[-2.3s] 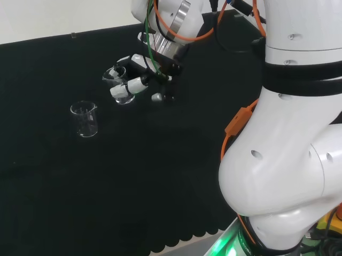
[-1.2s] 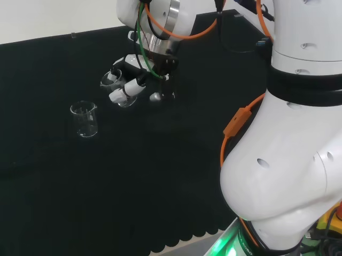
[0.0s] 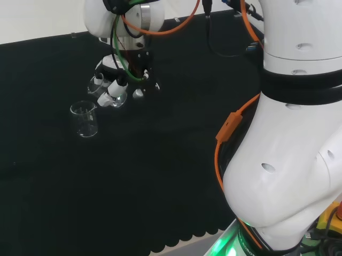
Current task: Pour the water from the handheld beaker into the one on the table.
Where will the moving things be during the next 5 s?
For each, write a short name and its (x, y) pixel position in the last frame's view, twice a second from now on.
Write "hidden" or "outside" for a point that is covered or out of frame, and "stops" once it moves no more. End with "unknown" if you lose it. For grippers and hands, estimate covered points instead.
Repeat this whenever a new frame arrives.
clear glass beaker: (107, 91) (106, 92) (105, 94) (104, 95) (102, 95) (103, 95) (103, 95) (103, 94) (102, 93) (100, 93) (98, 92)
robot's hand: (99, 92) (97, 95) (97, 97) (94, 98) (95, 98) (95, 98) (97, 99) (97, 98) (97, 97) (94, 97) (92, 96)

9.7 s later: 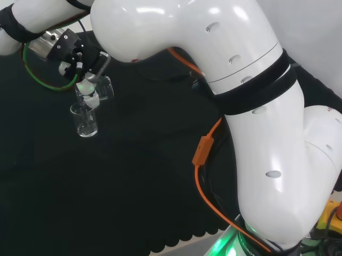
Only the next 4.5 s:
clear glass beaker: (95, 91) (96, 92) (96, 92) (95, 91) (95, 91) (94, 89) (94, 88) (95, 86) (96, 81) (100, 77)
robot's hand: (90, 96) (91, 97) (92, 97) (91, 96) (90, 96) (89, 95) (86, 94) (88, 90) (87, 84) (94, 79)

